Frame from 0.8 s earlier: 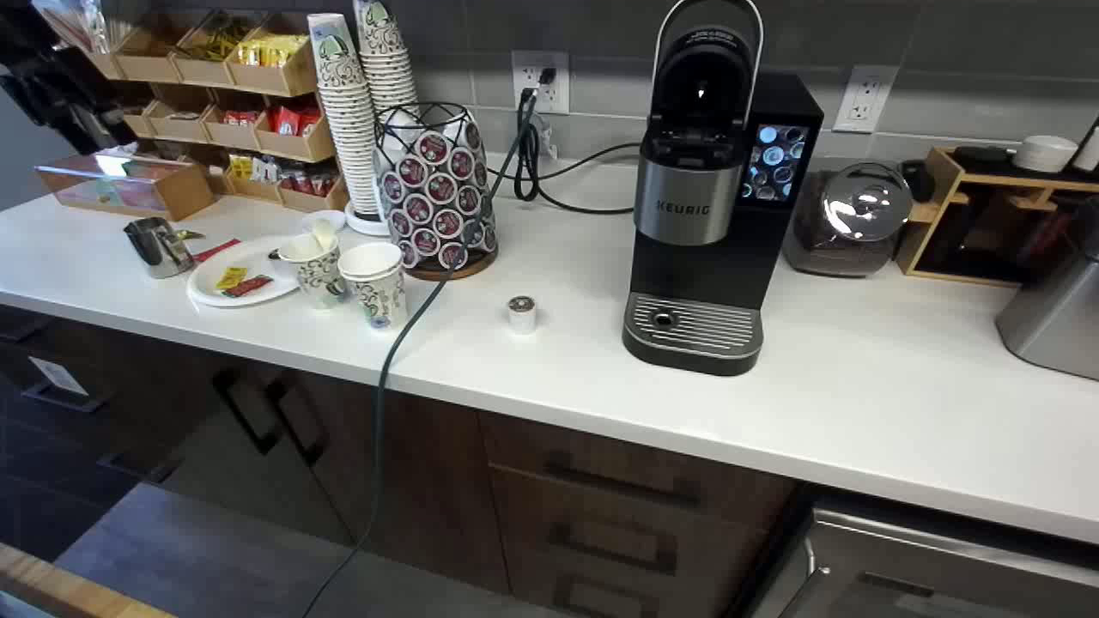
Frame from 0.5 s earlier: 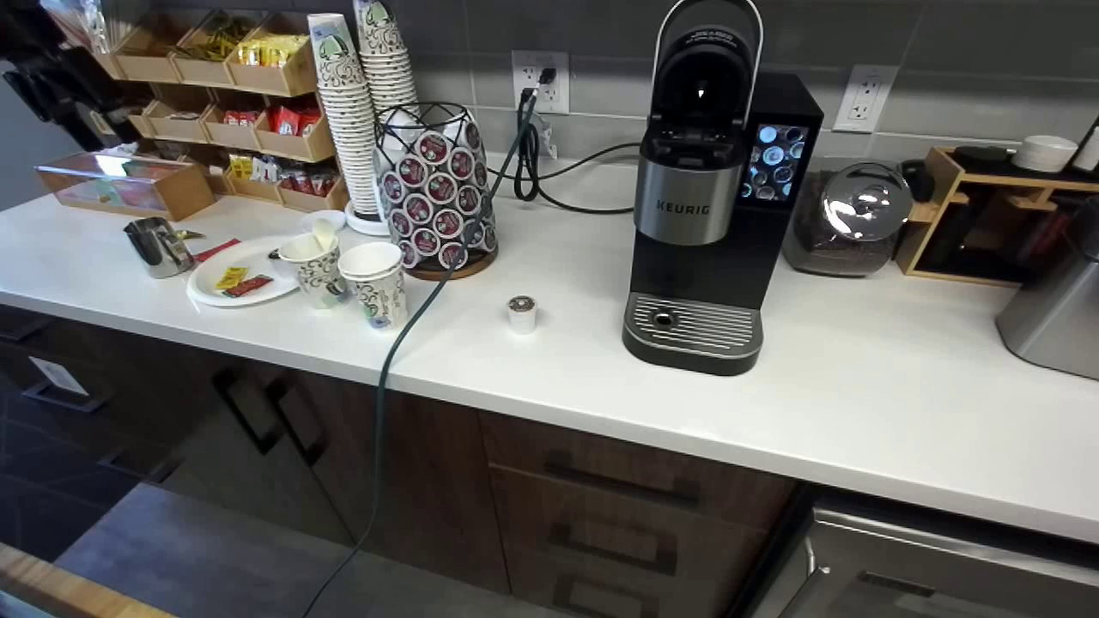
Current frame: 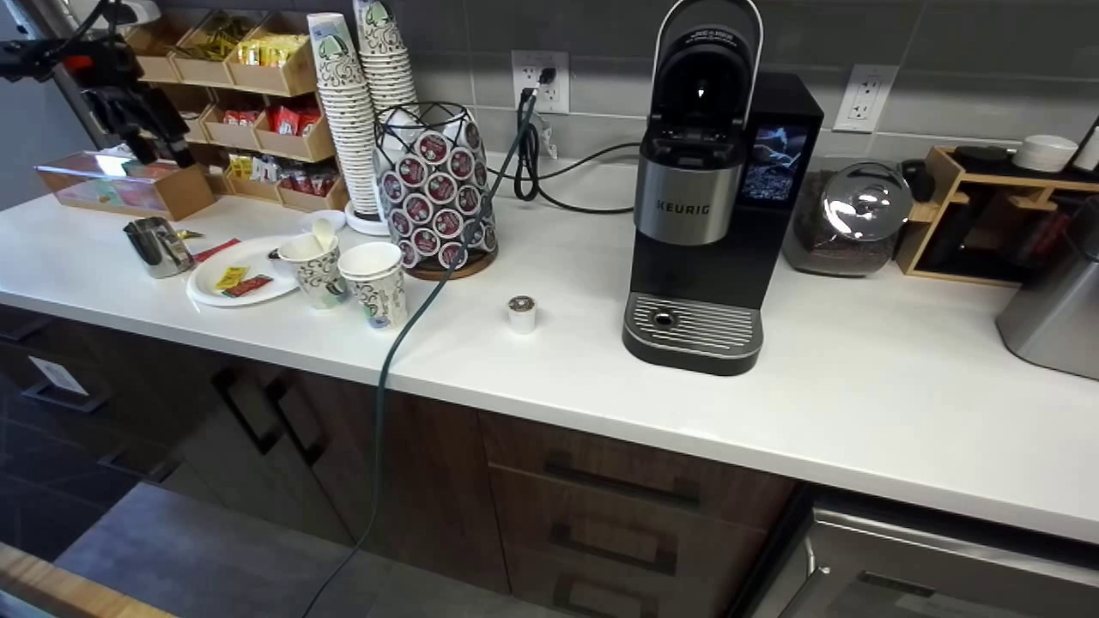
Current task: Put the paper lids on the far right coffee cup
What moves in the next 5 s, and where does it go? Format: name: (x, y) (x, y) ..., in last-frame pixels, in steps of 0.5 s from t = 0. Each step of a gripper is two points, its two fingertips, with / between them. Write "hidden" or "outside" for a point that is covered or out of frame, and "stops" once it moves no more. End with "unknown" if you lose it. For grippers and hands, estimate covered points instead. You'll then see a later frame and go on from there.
white paper cup lid: (323, 223) (323, 223) (323, 223) (323, 223) (323, 223) (323, 223) (322, 222) (299, 196) (270, 164) (270, 158) (298, 164)
gripper: (189, 165)/(152, 163) (183, 155)/(146, 153) (242, 210)/(213, 196) (296, 233)/(274, 219) (304, 230)/(283, 214) (326, 234)/(310, 219) (332, 233)/(328, 228) (319, 211)/(318, 210) (238, 166)/(237, 165) (271, 164)/(270, 162) (306, 188)/(305, 186)

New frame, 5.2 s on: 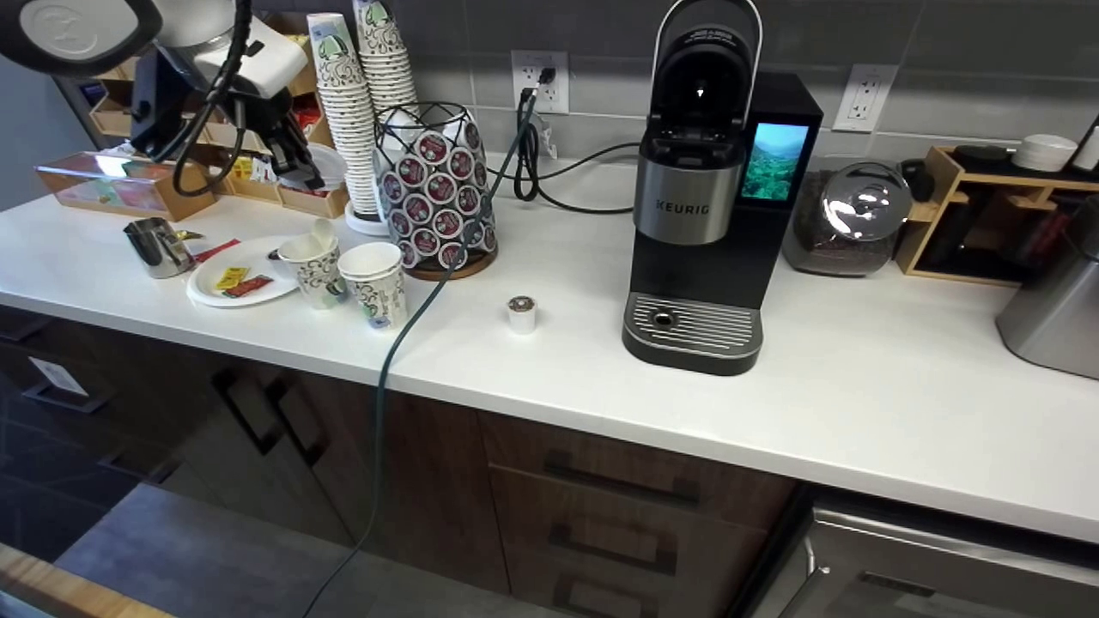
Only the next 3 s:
white paper cup lid: (313, 168) (311, 160) (340, 209) (352, 221) (366, 237) (366, 252) (366, 252)
gripper: (317, 187)/(316, 185) (319, 178)/(318, 176) (348, 230)/(348, 228) (365, 238)/(364, 236) (376, 253)/(374, 251) (372, 268)/(363, 250) (358, 200)/(332, 158)

